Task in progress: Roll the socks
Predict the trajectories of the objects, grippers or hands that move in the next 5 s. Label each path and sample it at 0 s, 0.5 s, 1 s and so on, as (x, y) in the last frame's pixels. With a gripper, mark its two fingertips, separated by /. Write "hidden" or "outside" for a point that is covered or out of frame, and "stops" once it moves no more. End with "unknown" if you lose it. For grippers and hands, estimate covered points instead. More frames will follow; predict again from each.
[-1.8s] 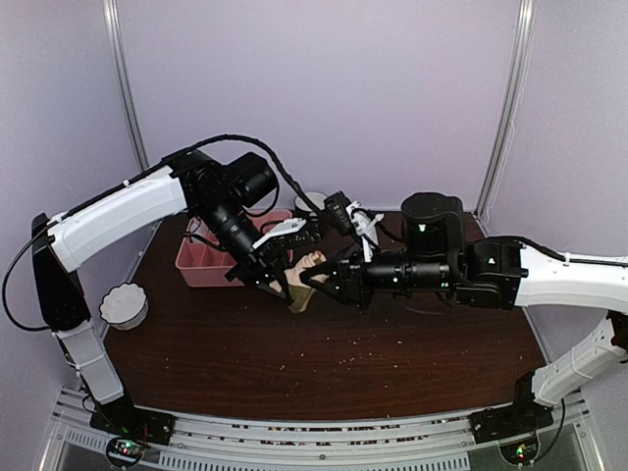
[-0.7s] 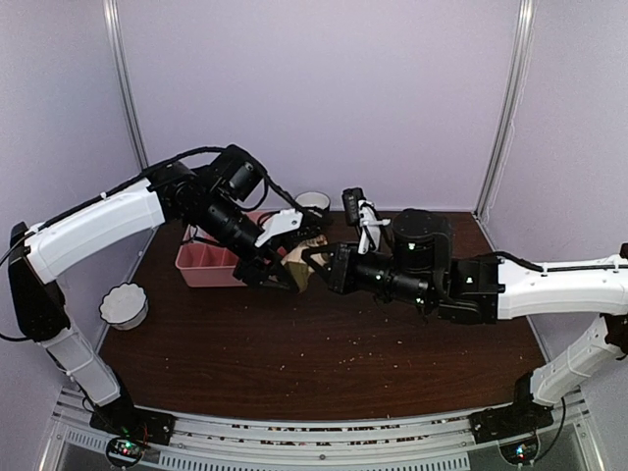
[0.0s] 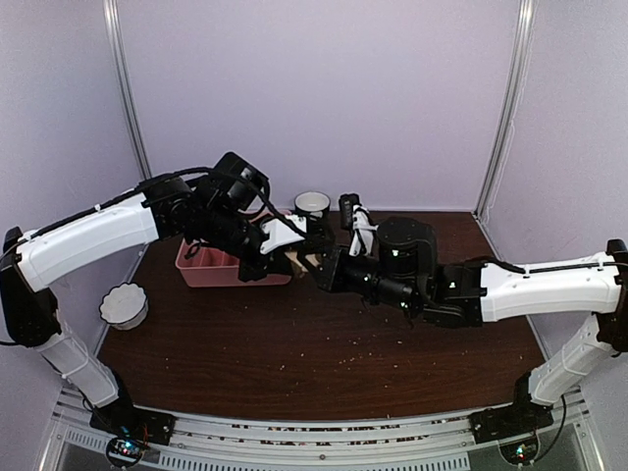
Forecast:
beige rolled socks: (300, 262) hidden hidden (284, 280) (293, 270) (303, 243) (297, 215) (263, 221) (255, 221) (253, 214) (207, 185)
robot's left gripper: (294, 265)/(294, 269) (284, 256)/(283, 261) (276, 267)/(274, 272) (270, 269)/(269, 274) (279, 247)/(270, 286) (249, 211)/(254, 250) (270, 228)/(262, 216) (271, 222)/(254, 204) (266, 218)/(254, 208) (260, 211)/(259, 210) (210, 169)/(210, 170)
robot's right gripper: (299, 256)/(302, 257) (290, 261)/(304, 268) (280, 267)/(288, 275) (274, 274)/(279, 279) (288, 272)/(290, 273) (327, 245)/(330, 245) (303, 227)/(308, 225) (271, 234)/(276, 231) (263, 234)/(267, 231) (257, 232)/(266, 227) (300, 238)/(326, 229)

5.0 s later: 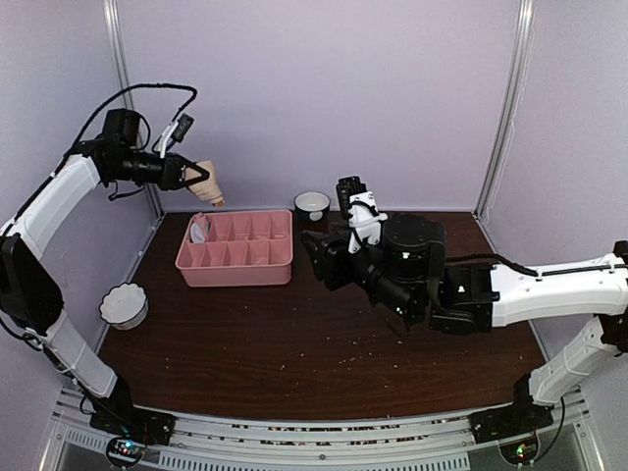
beige rolled socks: (204, 183) (185, 247) (190, 248) (192, 254) stops
robot's left gripper: (208, 176)/(209, 176) (188, 234)/(190, 236) (193, 237)/(195, 238) (196, 248)/(198, 249) (191, 249)/(202, 258) (180, 231)/(202, 249) (179, 235)/(202, 252) (160, 210)/(187, 225) (162, 276)/(189, 287) (148, 243)/(178, 254) (140, 257)/(172, 264)
robot's right gripper: (303, 236)/(329, 228) (316, 250)/(335, 245) (320, 256)/(333, 252) (322, 256)/(332, 253) (322, 255)/(334, 252) (322, 254)/(335, 251) (326, 261)/(339, 258) (356, 252)/(397, 248) (490, 270)/(527, 282) (508, 275)/(543, 288) (495, 250)/(529, 262)

